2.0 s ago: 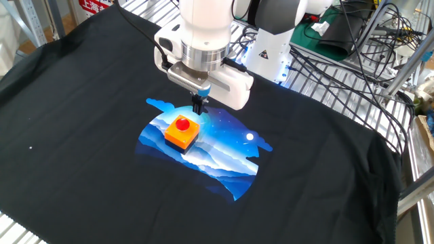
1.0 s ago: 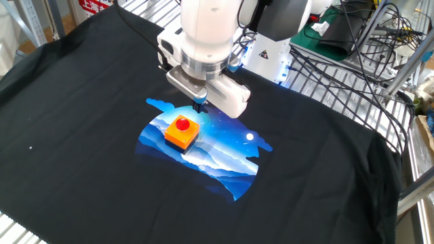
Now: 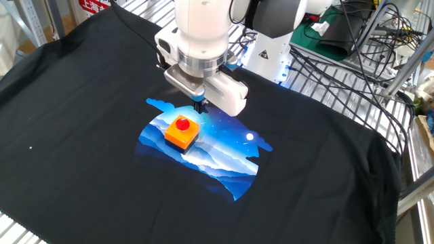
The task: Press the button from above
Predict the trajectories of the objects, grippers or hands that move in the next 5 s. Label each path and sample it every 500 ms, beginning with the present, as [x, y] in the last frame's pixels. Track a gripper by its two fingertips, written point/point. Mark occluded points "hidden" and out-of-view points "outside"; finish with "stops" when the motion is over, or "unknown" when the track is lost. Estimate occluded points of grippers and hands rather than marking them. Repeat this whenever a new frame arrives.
robot gripper: [196, 112]/[200, 114] [196, 112]/[200, 114] [196, 112]/[200, 114] [196, 112]/[200, 114] [194, 112]/[198, 114] [190, 113]/[193, 115] [180, 114]/[184, 116] [174, 115]/[178, 117] [166, 115]/[170, 117] [167, 114]/[171, 116] [170, 113]/[173, 115]

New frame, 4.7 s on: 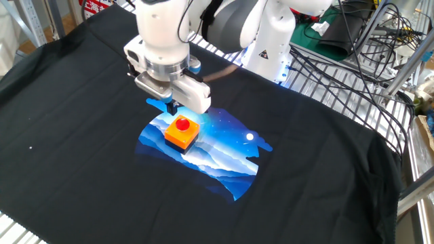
robot gripper: [170, 114]/[173, 116] [170, 113]/[173, 115] [173, 116]/[177, 118] [177, 118]/[180, 120] [180, 120]/[183, 122] [180, 121]/[183, 123] [180, 123]/[184, 125] stops

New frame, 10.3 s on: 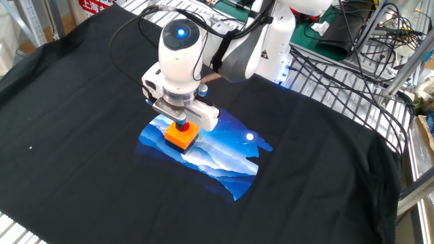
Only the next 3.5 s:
robot gripper: [178, 128]/[182, 130] [178, 128]/[182, 130] [178, 128]/[182, 130] [179, 124]/[183, 126] [181, 119]/[185, 121] [181, 113]/[185, 115] [180, 105]/[184, 107] [178, 99]/[182, 101]

